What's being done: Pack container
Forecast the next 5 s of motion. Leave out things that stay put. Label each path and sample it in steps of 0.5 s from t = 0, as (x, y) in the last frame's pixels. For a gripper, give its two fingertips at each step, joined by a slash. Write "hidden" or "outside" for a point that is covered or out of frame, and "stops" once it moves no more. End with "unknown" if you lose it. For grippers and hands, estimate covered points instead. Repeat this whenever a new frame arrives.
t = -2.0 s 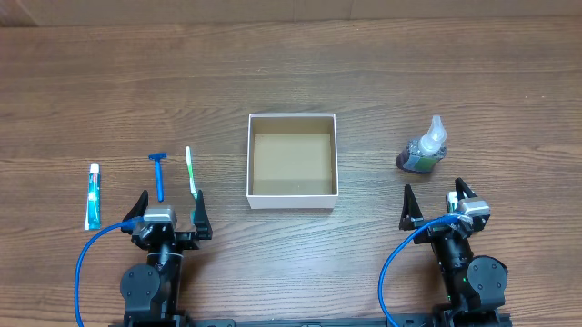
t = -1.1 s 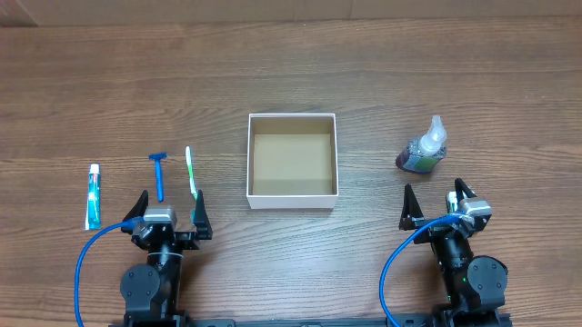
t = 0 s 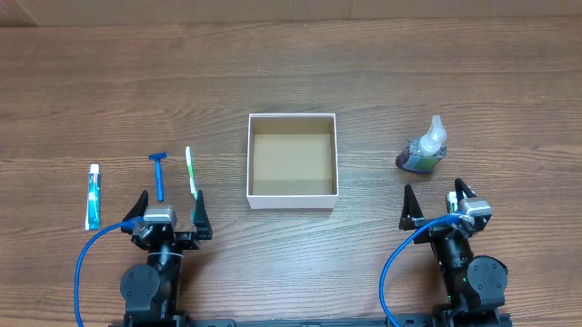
robot's left gripper: (149, 192)/(198, 192) (149, 192)/(198, 192) (152, 194)/(200, 192) (137, 194)/(191, 191) (130, 179)/(187, 174) (136, 182)/(191, 176) stops
robot's right gripper: (408, 186)/(455, 181) (408, 186)/(455, 181) (404, 186)/(448, 181) (415, 152)/(462, 153) (414, 111)/(467, 117) (416, 119)/(466, 128) (423, 129)/(469, 143) (408, 129)/(453, 137) (412, 133)/(441, 138) (417, 133)/(437, 137) (421, 134)/(434, 136)

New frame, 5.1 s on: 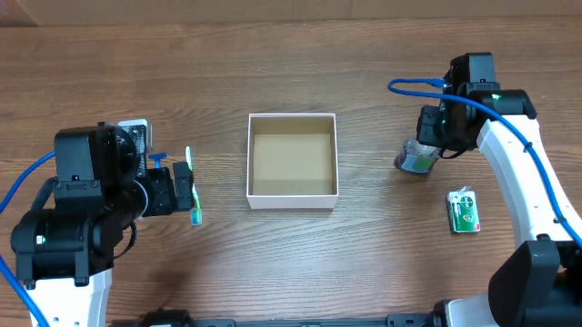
clear soap pump bottle: (421, 151) (422, 140) (330, 136) (281, 142) (276, 139) (276, 145) (277, 141) (275, 131) (272, 125) stops
robot's right gripper: (421, 134)/(434, 137) (422, 119)/(435, 121) (298, 117)/(311, 112) (272, 119)/(283, 116) (268, 110)/(279, 107) (268, 111)/(273, 109) (274, 104)/(281, 103) (272, 94)/(278, 93) (264, 88)/(291, 83) (276, 85)/(322, 81) (477, 100)/(515, 143)

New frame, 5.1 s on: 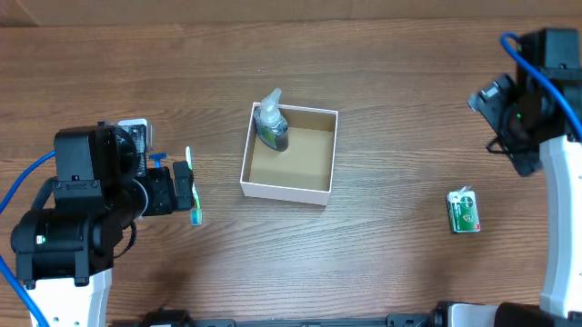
green soap packet: (463, 211) (463, 211) (463, 211) (463, 211) (463, 211) (463, 211) (462, 208) (464, 210) (465, 212) (430, 167) (355, 130)
robot's right gripper: (487, 115)/(521, 160) (456, 176)/(483, 215) (452, 186)/(486, 217) (447, 194)/(488, 215) (451, 205)/(493, 226) (441, 217)/(477, 233) (440, 209)/(479, 229) (451, 200)/(479, 213) (455, 200)/(476, 211) (451, 127)/(474, 137) (323, 118)/(347, 118)

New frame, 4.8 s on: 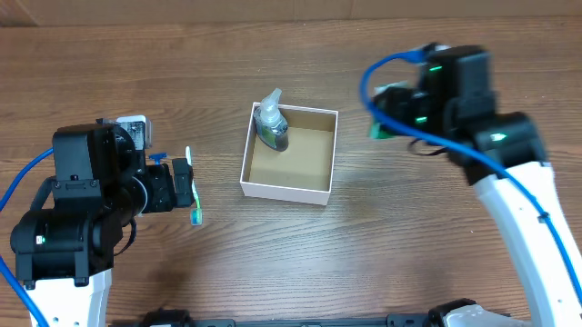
white cardboard box: (289, 153) (289, 153) (289, 153) (290, 154) (296, 155) (296, 155) (296, 155) (296, 155) (298, 154) (304, 148) (304, 148)
green soap packet: (385, 122) (310, 142) (306, 140) (311, 150) (316, 152) (316, 152) (316, 152) (316, 152) (317, 150) (318, 142) (318, 142)
robot's right gripper: (371, 104)/(396, 106) (297, 129)/(319, 129) (294, 127)/(318, 127) (296, 124)/(333, 126) (328, 142)/(363, 141) (338, 218)/(338, 218) (322, 222)/(322, 222) (321, 205)/(321, 205) (328, 203)/(328, 203) (340, 188)/(341, 188) (337, 188)/(355, 186)

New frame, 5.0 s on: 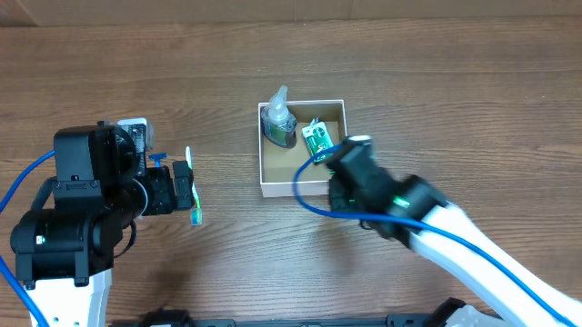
green toothbrush: (193, 186) (193, 186) (193, 186) (193, 186) (196, 186) (199, 186) hidden hidden hidden (316, 171) (316, 171)
robot's left gripper: (136, 180)/(190, 175) (141, 172)/(194, 164) (173, 169)/(214, 156) (190, 189)/(228, 176) (196, 188)/(217, 182) (199, 190)/(203, 188) (200, 186)/(200, 186) (270, 111)/(270, 111) (299, 149)/(300, 150) (284, 141)/(303, 158) (150, 116)/(207, 115)
robot's right gripper: (337, 188)/(355, 186) (433, 171)/(479, 197) (443, 182)/(483, 211) stops

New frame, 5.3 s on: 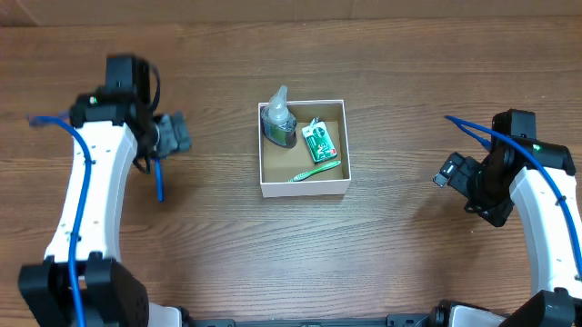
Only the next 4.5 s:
blue razor: (158, 175) (158, 175) (158, 175) (160, 176) (148, 140) hidden (299, 158) (289, 157) stops
robot's left gripper: (133, 161)/(179, 146) (141, 186)/(180, 167) (149, 184)/(178, 172) (159, 179)/(162, 178) (151, 132)/(152, 132) (281, 114)/(281, 114) (293, 145)/(302, 153) (272, 119)/(294, 134) (90, 133)/(135, 121) (66, 214)/(104, 183)

